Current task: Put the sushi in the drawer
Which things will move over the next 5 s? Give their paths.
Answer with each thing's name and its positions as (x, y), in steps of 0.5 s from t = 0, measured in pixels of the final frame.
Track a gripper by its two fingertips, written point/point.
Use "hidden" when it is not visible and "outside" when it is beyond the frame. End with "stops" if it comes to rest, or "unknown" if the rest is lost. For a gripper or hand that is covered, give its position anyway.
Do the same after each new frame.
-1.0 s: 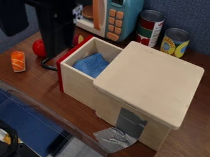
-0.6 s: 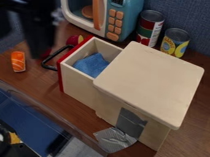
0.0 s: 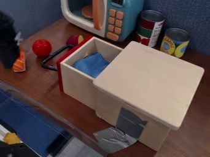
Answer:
orange salmon sushi: (18, 61) (18, 61) (18, 61) (18, 61) (18, 61) (18, 61) (19, 55) (20, 41) (21, 26) (66, 9) (94, 41)
black robot gripper: (0, 53)/(8, 68) (0, 56)/(9, 62) (0, 58)/(9, 59) (1, 59)/(13, 58) (3, 59)/(20, 57) (5, 58)/(28, 55) (8, 54)/(32, 51) (11, 44)/(33, 41) (14, 34)/(33, 31) (58, 17)/(78, 15) (85, 49)/(105, 49)

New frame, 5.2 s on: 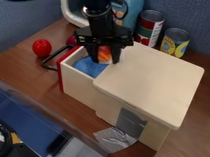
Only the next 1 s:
orange salmon sushi: (105, 54) (105, 55) (102, 64)
black robot gripper: (96, 62)/(116, 63) (94, 61)/(114, 62) (76, 65)/(102, 66)

